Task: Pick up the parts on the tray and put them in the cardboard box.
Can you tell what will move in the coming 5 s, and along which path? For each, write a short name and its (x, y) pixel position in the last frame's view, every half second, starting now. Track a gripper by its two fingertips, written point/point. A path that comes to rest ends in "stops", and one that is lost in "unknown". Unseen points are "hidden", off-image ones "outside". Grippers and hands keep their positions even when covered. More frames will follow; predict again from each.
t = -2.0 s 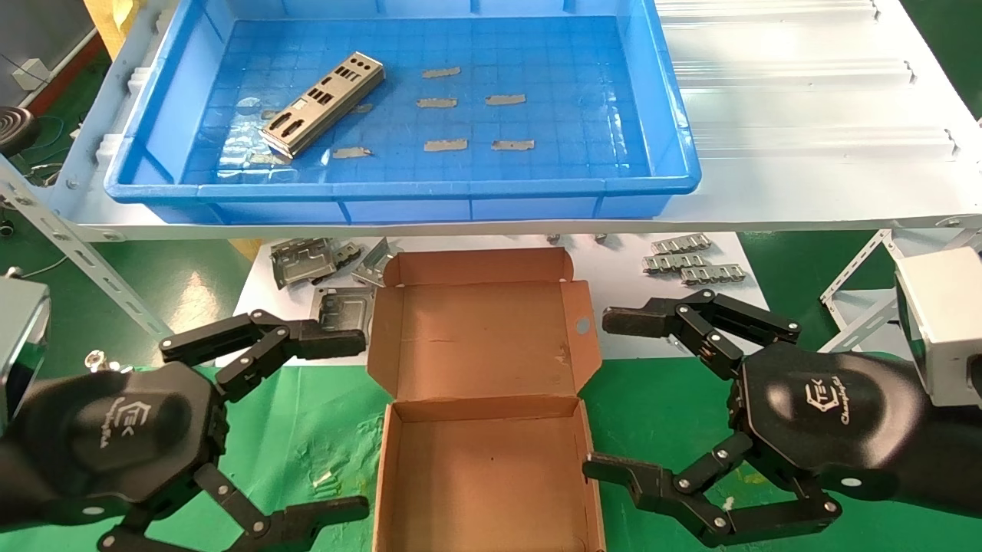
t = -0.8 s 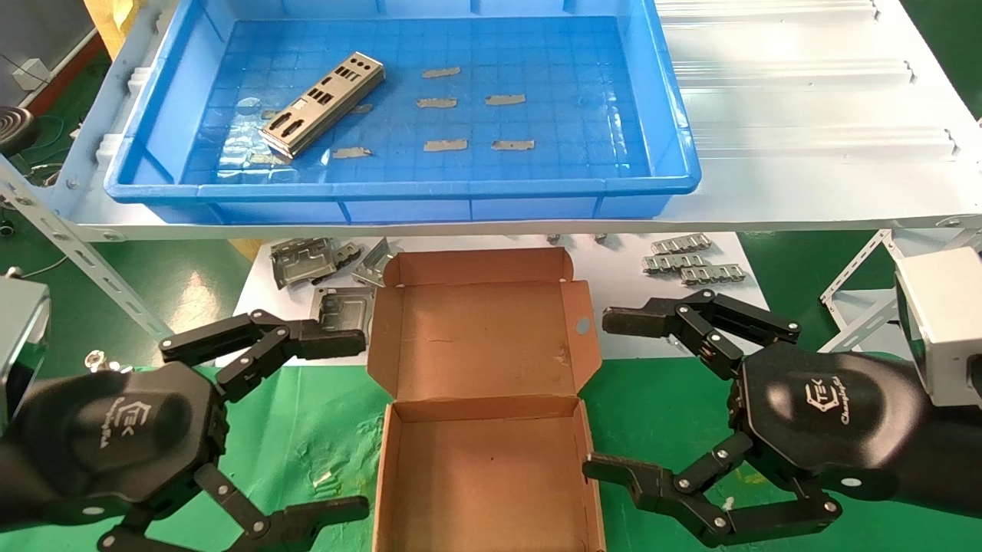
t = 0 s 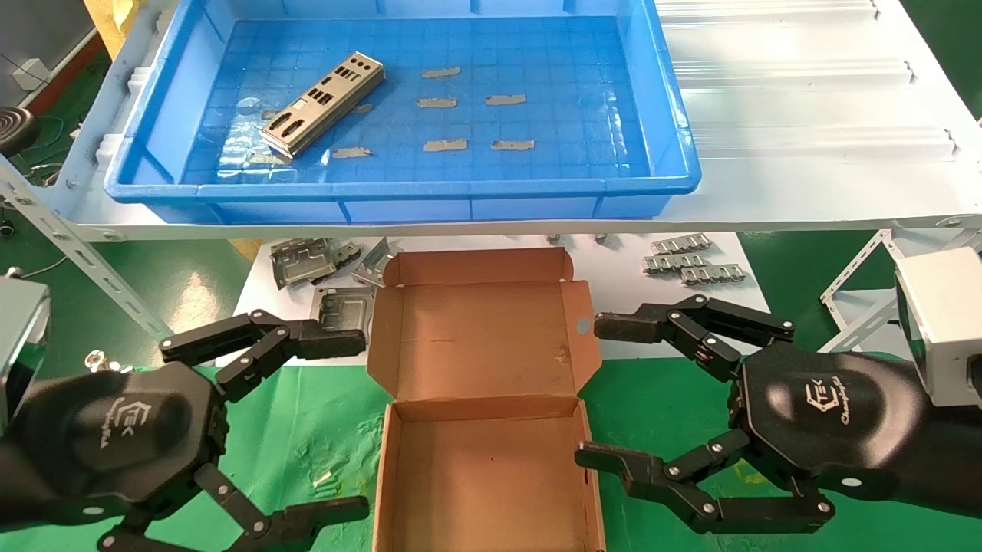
robot's left gripper: (355, 492)/(355, 359) (355, 492)/(355, 359) (355, 492)/(355, 359) (355, 492)/(355, 359) (355, 492)/(355, 359) (355, 492)/(355, 359) (360, 443)/(354, 320) (401, 164)/(367, 92) (395, 100)/(353, 53) (375, 103)/(331, 61) (371, 101)/(326, 63)
robot's right gripper: (587, 459)/(596, 324) (575, 433)/(582, 339) (573, 429)/(580, 342) (580, 447)/(589, 331) (575, 433)/(582, 340) (567, 403)/(571, 362) (567, 386)/(568, 377) (567, 385)/(567, 378) (567, 385)/(567, 378) (567, 388)/(568, 376) (568, 408)/(573, 358)

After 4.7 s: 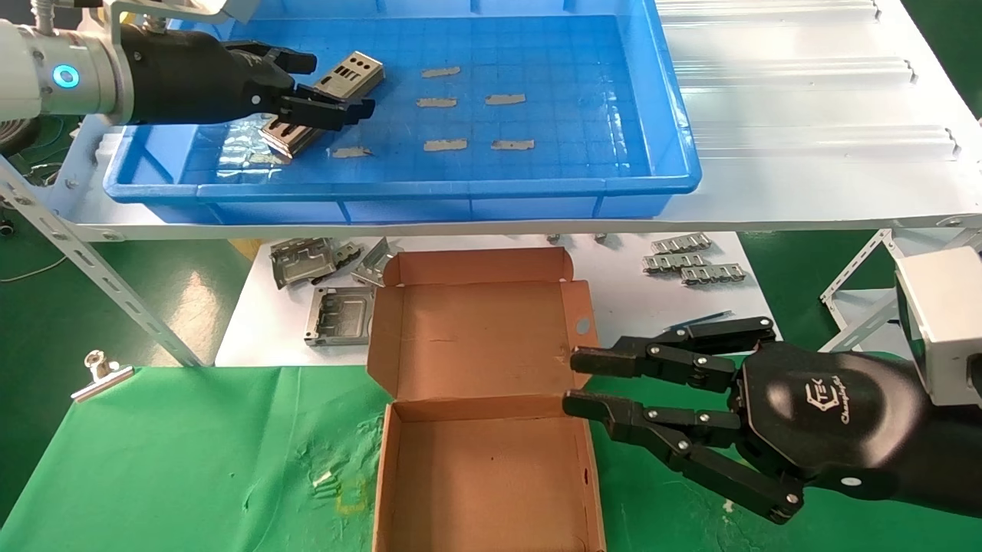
metal I/O shield plate: (322, 103) (321, 99) (319, 95) (318, 93) (322, 97) (325, 102) (326, 92) (324, 60) (363, 134) (427, 279) (480, 402)
robot's left gripper: (372, 104)/(327, 63) (369, 98)/(326, 64) (365, 90)/(335, 70) (357, 77)/(338, 64) (361, 78)/(341, 64) (369, 86)/(346, 69) (365, 82)/(347, 69) (360, 48)/(343, 35) (402, 49)/(389, 29) (454, 268)/(450, 239) (499, 398)/(495, 373)
robot's right gripper: (567, 393)/(569, 371) (571, 422)/(578, 347) (584, 454)/(593, 327) (591, 466)/(601, 320) stops

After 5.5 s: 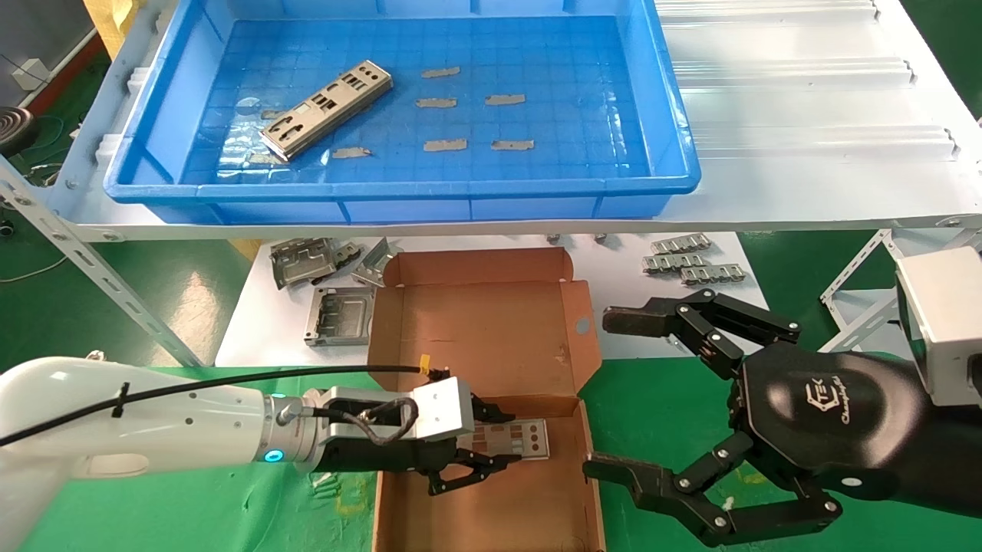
robot's left gripper: (510, 447)/(507, 423) (519, 464)/(515, 435) (530, 476)/(521, 422) (530, 488)/(518, 408) (504, 474)/(490, 387) (465, 460)/(452, 367) (418, 461)/(409, 355) (368, 484)/(365, 357) (349, 499)/(350, 362) stops

